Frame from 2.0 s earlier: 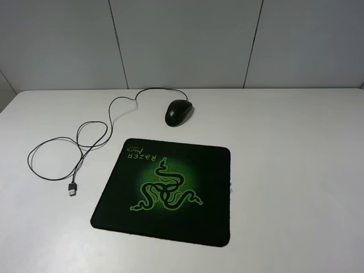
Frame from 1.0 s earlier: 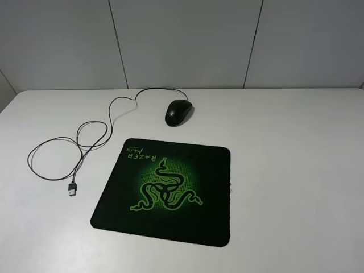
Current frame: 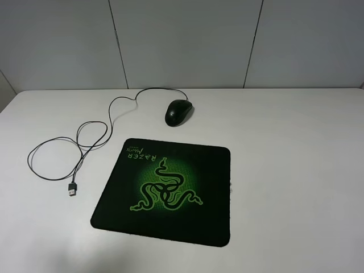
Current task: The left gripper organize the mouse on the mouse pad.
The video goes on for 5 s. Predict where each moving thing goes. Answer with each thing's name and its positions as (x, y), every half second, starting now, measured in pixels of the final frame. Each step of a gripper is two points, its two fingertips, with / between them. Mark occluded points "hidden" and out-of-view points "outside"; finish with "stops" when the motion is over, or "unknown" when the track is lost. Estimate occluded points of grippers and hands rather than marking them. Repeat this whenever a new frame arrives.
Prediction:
black wired mouse: (179, 113) (179, 113) (179, 113) (179, 113) (179, 113) (178, 113) (178, 112) (177, 112) (176, 112) (172, 102) (167, 96)
black robot gripper: outside (16, 84)/(56, 91) (88, 87)/(129, 95) (134, 99)/(169, 109) (147, 112)/(179, 119) (156, 113)/(185, 123) (161, 112)/(184, 121) (166, 111)/(184, 119) (166, 111)/(184, 119) (161, 102)/(180, 111) (157, 97)/(177, 106)

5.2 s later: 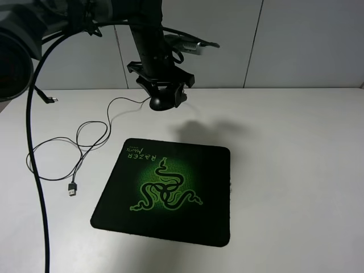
black wired mouse: (166, 97) (188, 107) (190, 130) (170, 163) (168, 176) (170, 185) stops
black robot gripper: (156, 99)/(176, 107) (176, 109)/(198, 119) (178, 134)/(200, 145) (158, 167)/(180, 179) (156, 177)/(177, 190) (154, 181)/(179, 197) (144, 167)/(177, 192) (121, 142)/(161, 176) outside outside outside

